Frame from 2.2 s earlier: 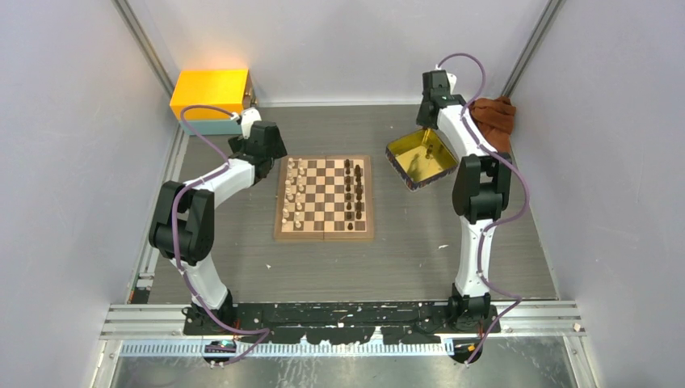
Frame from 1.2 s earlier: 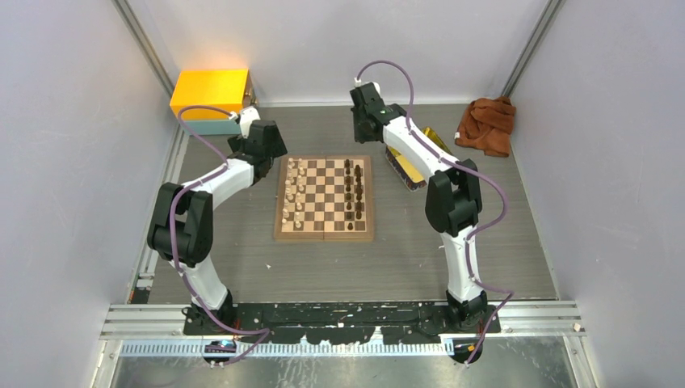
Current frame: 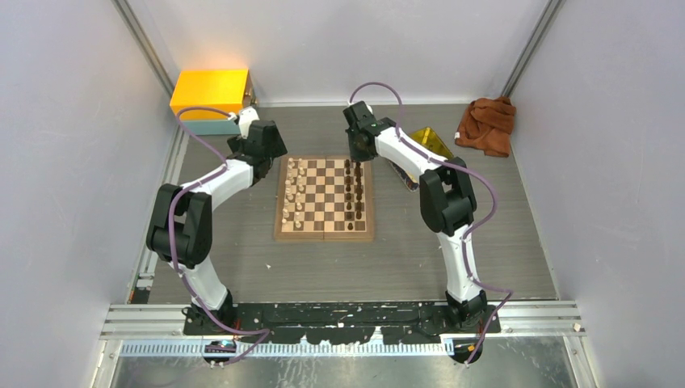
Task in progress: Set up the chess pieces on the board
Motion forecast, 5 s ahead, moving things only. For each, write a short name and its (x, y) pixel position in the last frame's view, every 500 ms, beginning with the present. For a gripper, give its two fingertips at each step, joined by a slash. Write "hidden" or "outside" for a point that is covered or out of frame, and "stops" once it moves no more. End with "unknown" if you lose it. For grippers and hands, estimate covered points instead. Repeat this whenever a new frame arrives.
robot's right gripper: (356, 160)/(360, 160) (355, 161)/(359, 161) (355, 161)/(361, 160) (353, 163)/(362, 162) (358, 146)/(368, 145) (420, 132)/(430, 134) (428, 146)/(437, 149) stops

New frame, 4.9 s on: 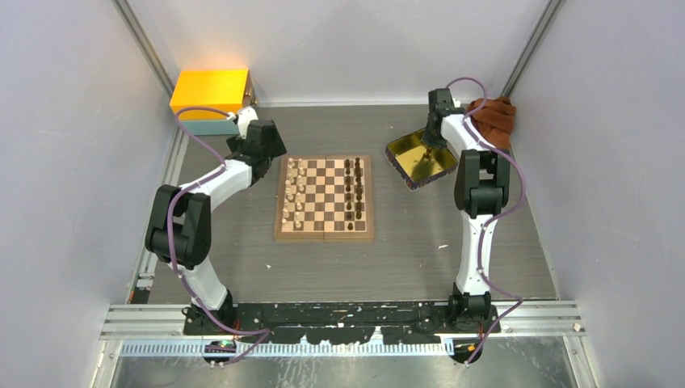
robot's right gripper: (429, 147)/(433, 148) (429, 147)/(433, 148) (427, 142)/(431, 143) (423, 133)/(426, 135) (388, 149)/(392, 149) (373, 198)/(377, 196) (367, 220)/(371, 218) (363, 227)/(367, 226) (356, 225)/(360, 224) stops

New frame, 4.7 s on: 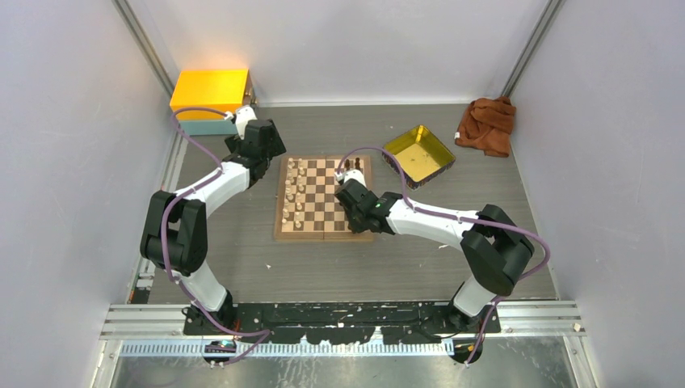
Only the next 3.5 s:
robot's left gripper: (248, 155)/(274, 143) (248, 155)/(274, 143) (248, 155)/(274, 143) (248, 155)/(274, 143) (248, 155)/(274, 143) (247, 154)/(274, 143) (240, 143)/(267, 130) (211, 143)/(238, 128)
robot's right gripper: (356, 223)/(360, 221) (358, 221)/(362, 220) (358, 222)/(362, 220) (361, 227)/(368, 224) (361, 227)/(368, 224) (358, 216)/(372, 210) (394, 144)/(427, 146) (448, 125)/(476, 136)

